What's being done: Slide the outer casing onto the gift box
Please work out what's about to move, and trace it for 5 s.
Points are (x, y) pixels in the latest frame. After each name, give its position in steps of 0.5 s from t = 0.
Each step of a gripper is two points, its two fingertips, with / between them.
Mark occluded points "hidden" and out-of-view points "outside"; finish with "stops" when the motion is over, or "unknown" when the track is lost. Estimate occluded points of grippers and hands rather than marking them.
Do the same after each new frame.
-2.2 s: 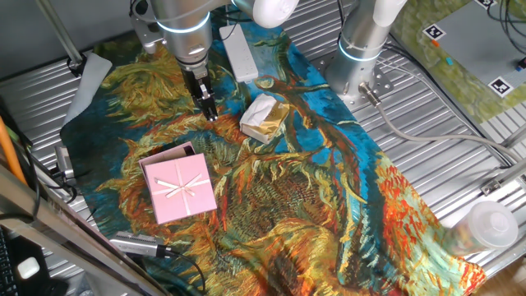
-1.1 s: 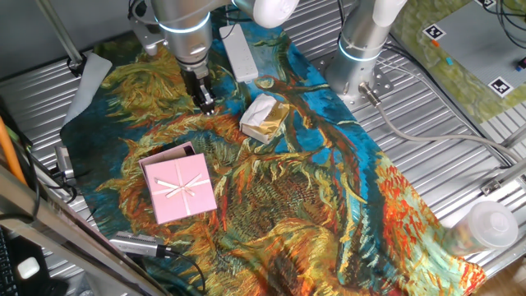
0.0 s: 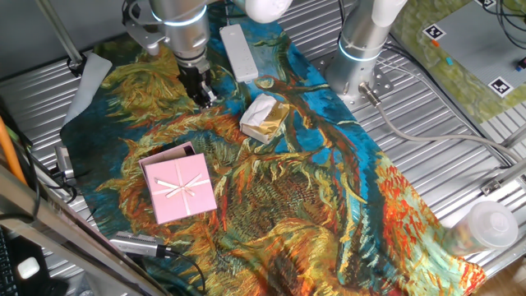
gripper: (203, 110)/(203, 110) (203, 110)/(203, 110) (203, 110)/(203, 110) (202, 137)/(202, 137) (203, 175)/(203, 175) (204, 211)/(204, 211) (205, 217)/(205, 217) (206, 221)/(206, 221) (207, 221)/(207, 221) (209, 220)/(209, 220) (207, 215)/(207, 215)

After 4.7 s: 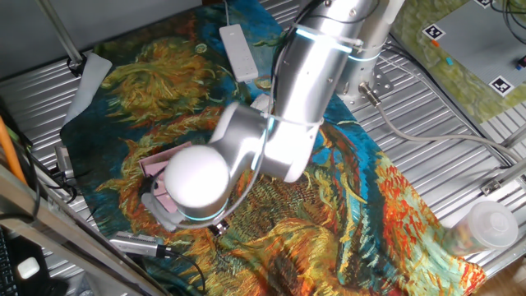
pink gift box lid with bow: (180, 188) (180, 188) (178, 185) (176, 183) (175, 181) stops
gripper: (209, 220)/(209, 220) (207, 212)/(207, 212) (204, 209)/(204, 209) (204, 204)/(204, 204) (200, 200)/(200, 200) (197, 193)/(197, 193) (195, 188)/(195, 188) (190, 179)/(190, 179) (185, 164)/(185, 164) (183, 153)/(183, 153) (183, 155)/(183, 155)

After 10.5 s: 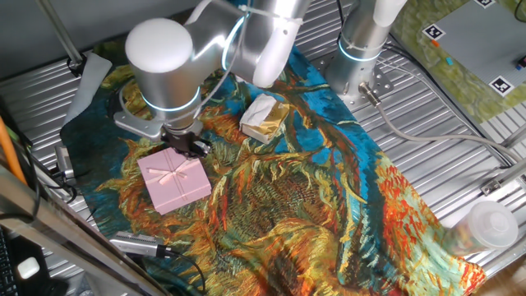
gripper: (191, 158)/(191, 158) (199, 157)/(199, 157) (219, 161)/(219, 161) (238, 169)/(238, 169) (238, 168)/(238, 168) (238, 168)/(238, 168) (239, 168)/(239, 168) (228, 157)/(228, 157) (199, 144)/(199, 144) (179, 138)/(179, 138) (180, 137)/(180, 137)

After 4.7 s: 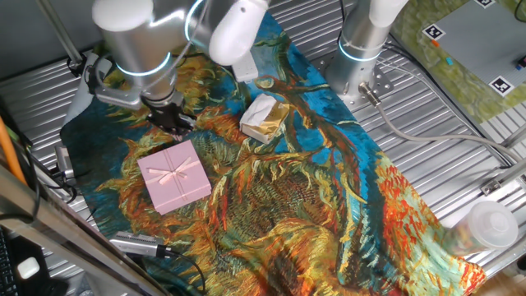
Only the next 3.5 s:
gripper: (179, 137)/(179, 137) (179, 138)/(179, 138) (180, 137)/(180, 137) (179, 137)/(179, 137) (164, 124)/(164, 124) (145, 116)/(145, 116) stops

